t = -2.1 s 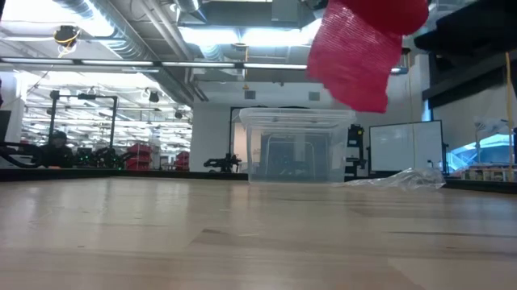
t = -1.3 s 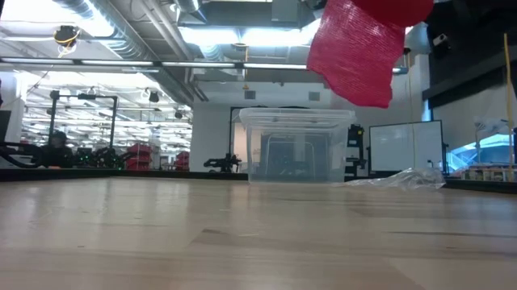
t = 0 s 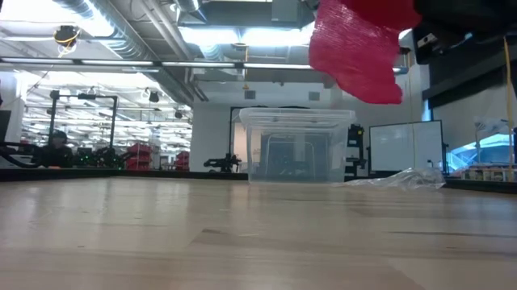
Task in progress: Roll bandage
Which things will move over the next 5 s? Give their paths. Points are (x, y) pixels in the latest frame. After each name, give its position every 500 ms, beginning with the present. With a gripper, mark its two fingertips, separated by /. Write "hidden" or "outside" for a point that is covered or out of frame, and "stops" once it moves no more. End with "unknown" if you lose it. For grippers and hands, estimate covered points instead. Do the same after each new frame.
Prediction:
red bandage roll: (368, 30) (364, 23) (354, 69) (343, 115) (333, 162) (335, 171) (336, 178) (335, 177) (326, 182) stops
robot's left gripper: outside outside outside outside outside (292, 56)/(292, 56) (325, 137)/(325, 138) (325, 157)/(326, 158) (324, 159)/(324, 160) (324, 158)/(325, 159) (327, 139)/(328, 140)
robot's right gripper: (408, 7)/(404, 11) outside (410, 24)/(408, 26) (405, 55)/(403, 59) (359, 135)/(358, 137) (354, 159)/(353, 159) (354, 161)/(353, 162) (359, 156)/(356, 160) (383, 120)/(376, 130) (348, 126)/(346, 129) (347, 139)/(343, 143)

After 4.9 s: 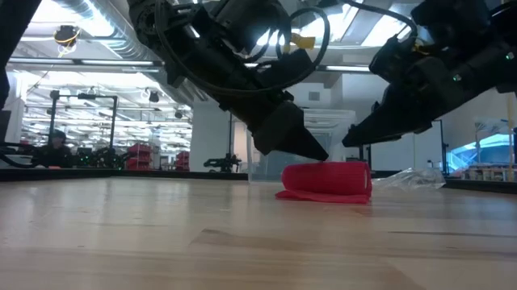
red bandage roll: (326, 182) (326, 182) (327, 182) (331, 182) (336, 180) (334, 181) (329, 181) (324, 181) (324, 181) (330, 181) (336, 181)
robot's left gripper: (325, 154)/(326, 155) (304, 175)/(305, 176) (295, 201)/(295, 201) (294, 203)/(294, 203) (285, 209)/(285, 209) (277, 214)/(278, 214) (278, 213)/(278, 214) (278, 213)/(279, 214) (278, 213)/(279, 214) (276, 215)/(276, 215) (269, 219)/(269, 220)
robot's right gripper: (346, 139)/(343, 143) (342, 130)/(339, 135) (328, 164)/(328, 163) (339, 164)/(337, 165) (359, 182)/(354, 178) (356, 165)/(349, 163) (347, 148)/(344, 149) (355, 175)/(354, 177) (333, 162)/(337, 167) (350, 180)/(349, 179) (370, 176)/(369, 174)

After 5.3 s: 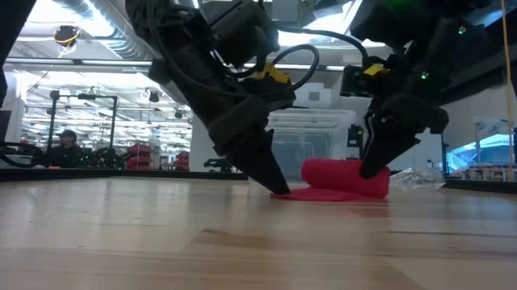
red bandage roll: (339, 180) (334, 182) (334, 182) (335, 182) (336, 182) (337, 182) (338, 182) (326, 160) (329, 165) (336, 178) (337, 187)
robot's left gripper: (277, 215)/(278, 215) (305, 196)/(304, 196) (291, 172)/(291, 172) (282, 167)/(282, 168) (300, 204)/(300, 204) (298, 179)/(297, 179) (298, 145)/(298, 144) (269, 168)/(269, 168) (267, 169)/(266, 169) (287, 154)/(286, 154) (300, 167)/(300, 167)
robot's right gripper: (361, 177)/(360, 175) (357, 175)/(354, 170) (355, 141)/(348, 138) (373, 177)/(360, 172) (377, 156)/(363, 153) (371, 124)/(360, 125) (371, 127)/(360, 129) (409, 145)/(387, 148) (394, 175)/(376, 166) (372, 134)/(355, 130) (335, 136)/(323, 135)

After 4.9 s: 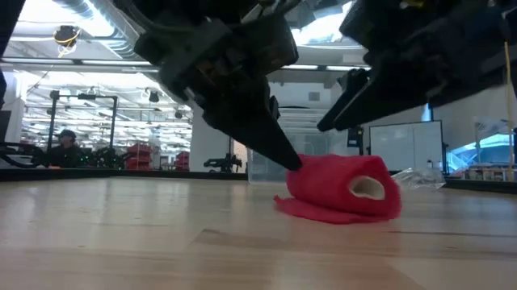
red bandage roll: (341, 188) (320, 185) (298, 183) (324, 184) (330, 180) (331, 181) (332, 181) (325, 182) (305, 181) (285, 180) (277, 180)
robot's left gripper: (296, 166)/(296, 166) (295, 171)/(295, 171) (286, 188)/(286, 188) (298, 219)/(299, 219) (296, 221)/(297, 221) (301, 207)/(302, 207) (313, 194)/(314, 193) (315, 190)/(316, 190) (316, 189)/(317, 188) (317, 187)/(319, 186) (321, 183)/(322, 182)
robot's right gripper: (334, 127)/(321, 128) (353, 99)/(339, 112) (328, 104)/(317, 118) (355, 163)/(335, 171) (491, 212)/(437, 205) (410, 135)/(389, 129) (398, 167)/(382, 153) (368, 187)/(353, 168) (346, 183)/(328, 162) (325, 171)/(313, 157) (319, 164)/(317, 162)

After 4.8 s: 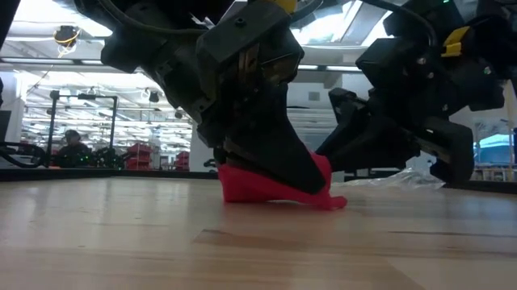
red bandage roll: (278, 180) (276, 180) (278, 186) (278, 188) (272, 187) (272, 187) (272, 181) (272, 171) (272, 161) (262, 160) (248, 162)
robot's left gripper: (318, 186)/(319, 185) (321, 182)/(323, 181) (343, 141)/(343, 141) (313, 142)/(316, 141) (298, 197)/(304, 202) (289, 207)/(291, 212) (289, 161)/(289, 161) (294, 112)/(294, 111) stops
robot's right gripper: (323, 167)/(315, 160) (318, 164)/(318, 163) (318, 164)/(318, 164) (320, 168)/(320, 168) (317, 190)/(317, 190) (315, 187)/(314, 186) (317, 188)/(315, 187) (325, 197)/(315, 189) (324, 174)/(314, 166) (310, 177)/(298, 169) (277, 196)/(265, 186)

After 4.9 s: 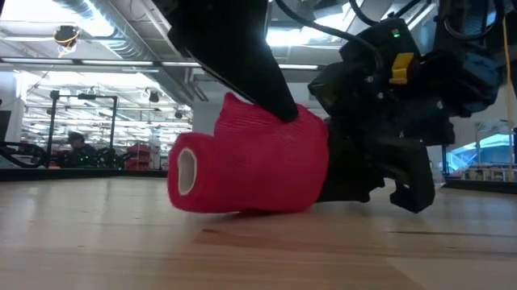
red bandage roll: (250, 161) (244, 164) (340, 127) (336, 132) (332, 137) (315, 129) (316, 128) (340, 136) (335, 144) (331, 146) (327, 146)
robot's left gripper: (291, 114)/(291, 114) (291, 111)/(291, 111) (312, 4)/(312, 4) (307, 40)/(308, 40) (325, 36)/(325, 36) (324, 37)/(324, 37) (325, 35)/(325, 35) (329, 26)/(329, 26) (311, 60)/(311, 60) (307, 65)/(307, 65) (306, 65)/(306, 65)
robot's right gripper: (278, 198)/(266, 187) (283, 190)/(282, 190) (335, 188)/(334, 188) (378, 165)/(375, 165) (450, 161)/(420, 162) (412, 152)/(398, 143) (384, 151)/(373, 148) (374, 176)/(360, 172) (404, 183)/(382, 182) (397, 176)/(377, 175) (386, 195)/(367, 192)

